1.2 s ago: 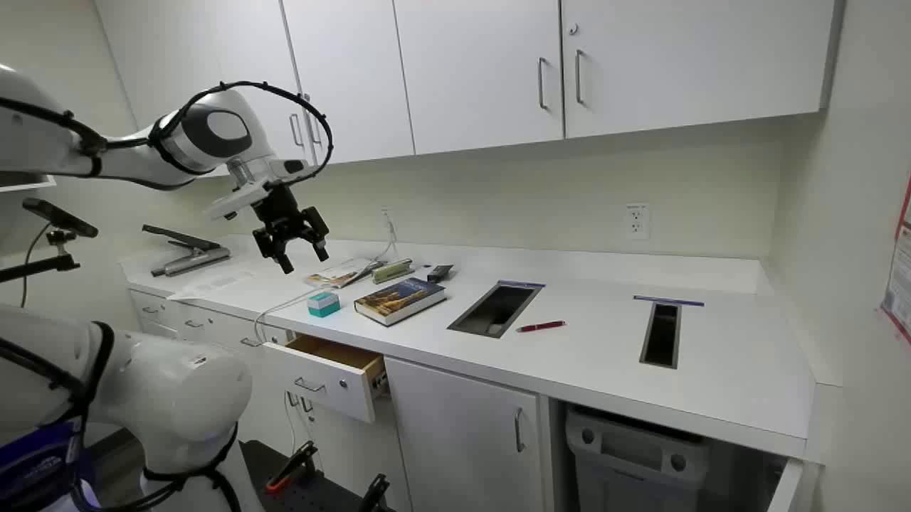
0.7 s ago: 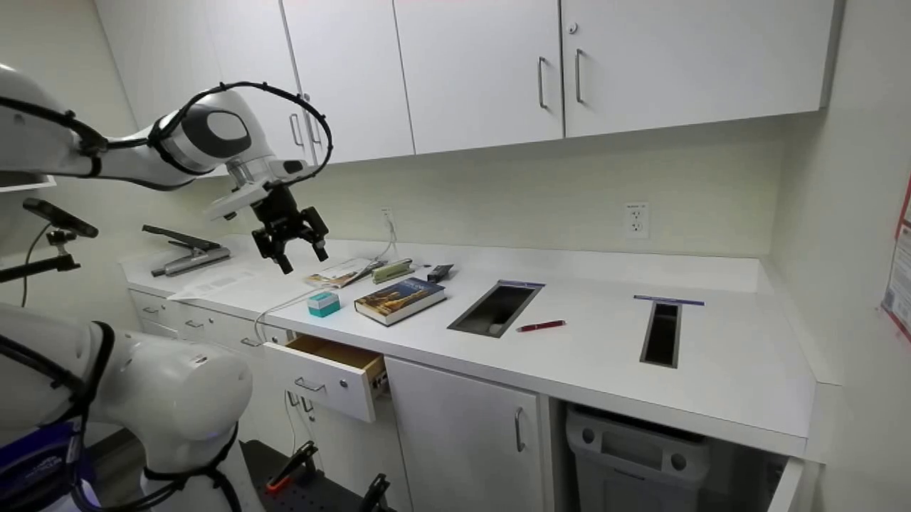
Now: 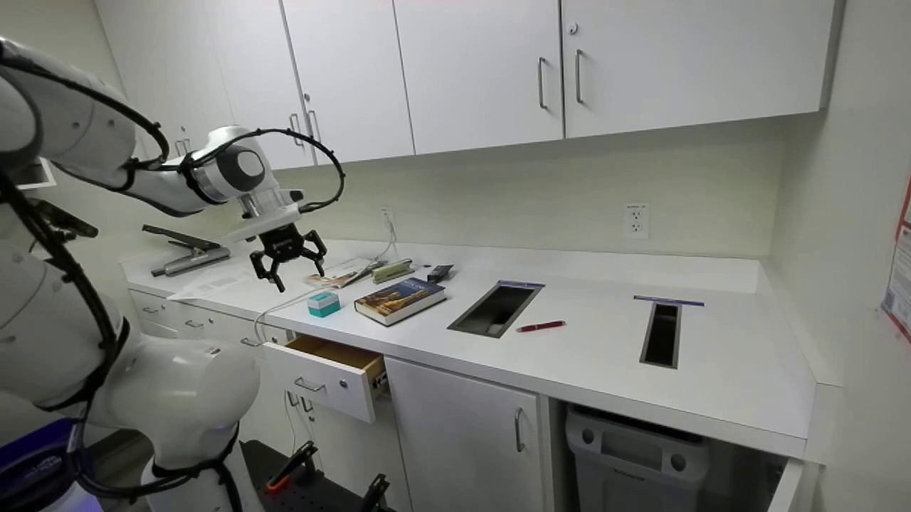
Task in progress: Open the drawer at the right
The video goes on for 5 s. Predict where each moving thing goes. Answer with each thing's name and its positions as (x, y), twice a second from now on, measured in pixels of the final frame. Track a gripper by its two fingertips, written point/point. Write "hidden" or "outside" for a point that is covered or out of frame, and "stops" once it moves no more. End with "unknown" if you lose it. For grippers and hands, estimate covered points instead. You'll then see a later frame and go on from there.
white wooden drawer: (329, 374) (329, 374) (329, 374) (329, 374) (329, 374) (329, 374) (329, 374) (328, 375) (325, 378) (319, 383) (313, 388)
gripper: (321, 276)/(285, 290) (321, 297)/(285, 311) (322, 299)/(287, 314) (330, 316)/(301, 332) (330, 340)/(303, 354) (331, 341)/(304, 356) (325, 354)/(301, 370) (321, 364)/(309, 372) (318, 367)/(311, 371) (300, 379)/(293, 383) (271, 398)/(263, 404)

